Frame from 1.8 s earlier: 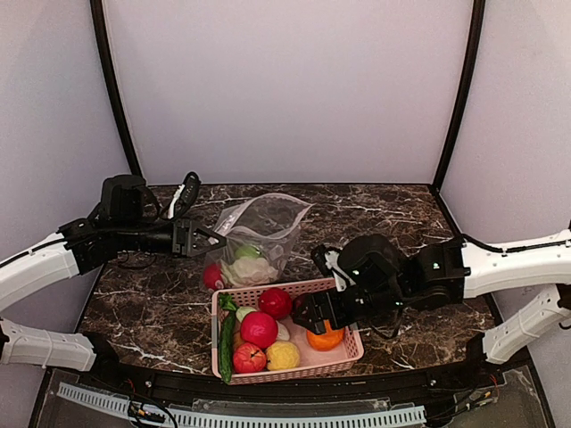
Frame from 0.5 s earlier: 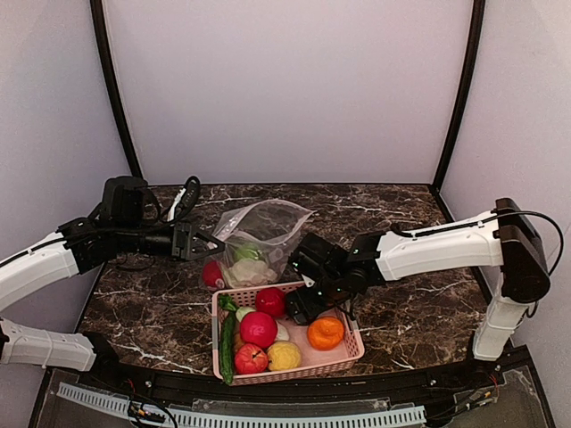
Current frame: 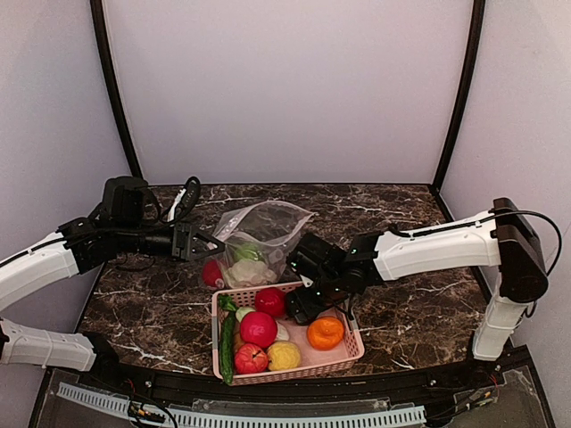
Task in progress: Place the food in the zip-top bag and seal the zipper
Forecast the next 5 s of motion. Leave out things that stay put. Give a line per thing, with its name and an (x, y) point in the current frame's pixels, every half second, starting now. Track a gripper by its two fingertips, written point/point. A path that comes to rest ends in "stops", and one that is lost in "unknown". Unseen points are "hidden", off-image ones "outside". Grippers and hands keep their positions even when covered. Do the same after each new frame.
dark red apple: (302, 304) (302, 299) (312, 275) (288, 225) (275, 220) (269, 222) (263, 224) (253, 241) stops
yellow lemon: (284, 356) (284, 356) (287, 356) (297, 355) stops
wrinkled crimson round fruit: (270, 302) (270, 301) (303, 311) (305, 307) stops
right gripper: (291, 318)/(307, 299) (294, 309)/(302, 290) (305, 279)/(311, 265) (281, 225)/(288, 218) (267, 219)/(275, 213) (259, 222)/(266, 214) (251, 224)/(258, 216) (248, 221)/(257, 212) (272, 229)/(281, 222) (288, 304)/(302, 291) (308, 342)/(325, 322)

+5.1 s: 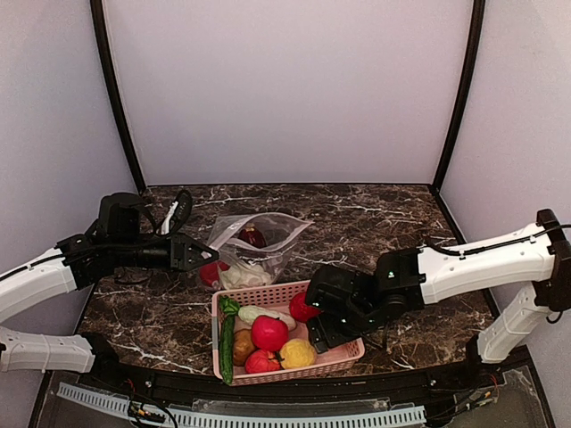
orange: hidden (327, 334) (320, 336) (321, 338) (321, 338) (317, 315) (301, 280) (273, 236) (268, 225) (264, 226) (262, 225)
right gripper: (312, 347)/(330, 325) (309, 345)/(329, 326) (298, 346)/(327, 328) (301, 347)/(328, 328) (304, 348)/(327, 328) (304, 321)/(320, 306) (290, 281)/(301, 270) (262, 235)/(273, 227) (254, 224)/(268, 218) (248, 227)/(266, 221) (249, 222)/(267, 215)

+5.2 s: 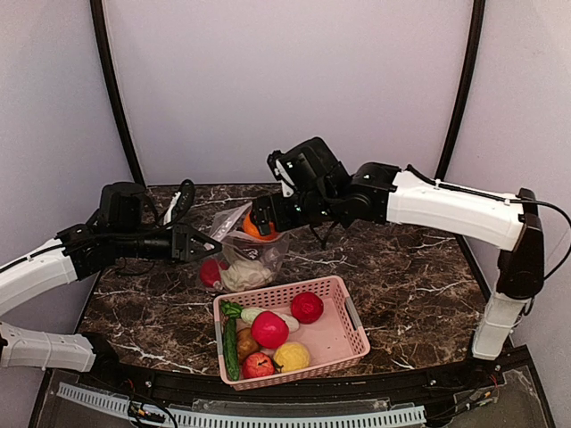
dark red apple: (248, 246) (248, 246) (244, 247) (234, 250) (233, 250) (232, 250) (232, 250) (232, 250) (232, 250) stops
orange: (261, 225) (261, 224) (262, 233) (266, 256) stops
smooth pinkish-red round fruit: (269, 329) (269, 329) (269, 329) (269, 329) (270, 329) (270, 329) (270, 326) (274, 298) (285, 250) (272, 226) (259, 208)
right gripper: (251, 218)/(268, 212) (272, 237)/(284, 229) (275, 304)/(289, 292) (253, 338)/(273, 320) (256, 342)/(276, 321) (260, 346)/(280, 322) (260, 340)/(278, 318) (264, 310)/(278, 290) (274, 262)/(286, 244) (260, 237)/(274, 222) (248, 218)/(261, 205)

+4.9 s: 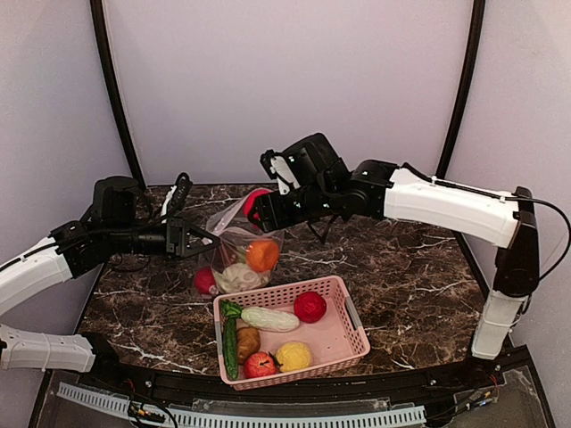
clear zip-top bag: (243, 243) (241, 245) (242, 247) (244, 248) (248, 243) (252, 237) (264, 232) (288, 235) stops
dark red apple: (229, 253) (227, 255) (225, 255) (225, 255) (226, 252) (228, 250) (243, 246) (276, 246) stops
orange: (262, 255) (262, 258) (262, 259) (262, 259) (265, 254) (268, 248) (282, 246) (312, 251) stops
smooth pinkish-red round fruit: (260, 206) (247, 223) (242, 231) (242, 234) (244, 232) (246, 230) (262, 228) (296, 229) stops
left gripper: (219, 240)/(219, 243) (220, 241)/(220, 244) (220, 241)/(220, 244) (220, 241)/(220, 244) (222, 232)/(222, 236) (223, 224)/(223, 227) (226, 218)/(226, 221) (231, 214)/(231, 218) (241, 228)/(241, 233) (250, 242)/(250, 247) (248, 242)/(247, 246)
right gripper: (249, 216)/(262, 203) (240, 230)/(253, 217) (253, 222)/(264, 213) (279, 204)/(287, 200) (286, 198)/(292, 195) (293, 193)/(297, 190) (305, 191)/(307, 188) (319, 202)/(321, 200) (316, 201)/(318, 198) (312, 199)/(314, 197) (311, 199)/(313, 196)

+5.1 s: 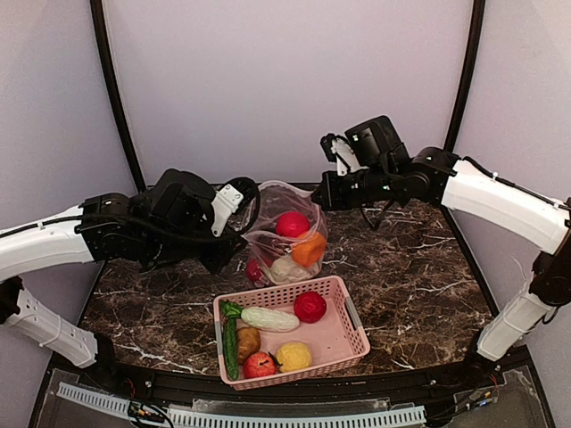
yellow lemon: (294, 358) (294, 358) (294, 358) (294, 358) (294, 358) (294, 358) (294, 358) (300, 345) (313, 324) (355, 285) (353, 225)
left gripper: (247, 241)/(246, 245) (245, 233)/(245, 237) (246, 225)/(245, 229) (241, 228)/(241, 232) stops
right gripper: (311, 199)/(313, 196) (313, 199)/(315, 196) (323, 191)/(326, 188) (339, 200)/(345, 195) (304, 298)/(317, 285) (283, 352)/(304, 337) (281, 363)/(303, 347) (289, 351)/(307, 335) (303, 328)/(316, 314) (345, 283)/(355, 275) (345, 221)/(353, 217)

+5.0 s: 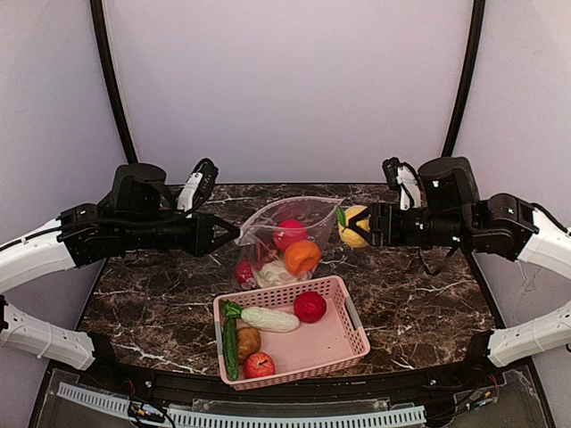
yellow lemon: (356, 226) (314, 203) (302, 208) (287, 218) (277, 235) (268, 248) (260, 250) stops
right gripper: (348, 223)/(356, 218) (307, 200)/(314, 195) (293, 206)/(302, 201) (277, 216)/(288, 210) (265, 229)/(282, 223) (261, 229)/(280, 221) (269, 219)/(285, 212) (282, 263)/(296, 255) (257, 329)/(276, 313) (242, 358)/(264, 340) (235, 376)/(259, 358)

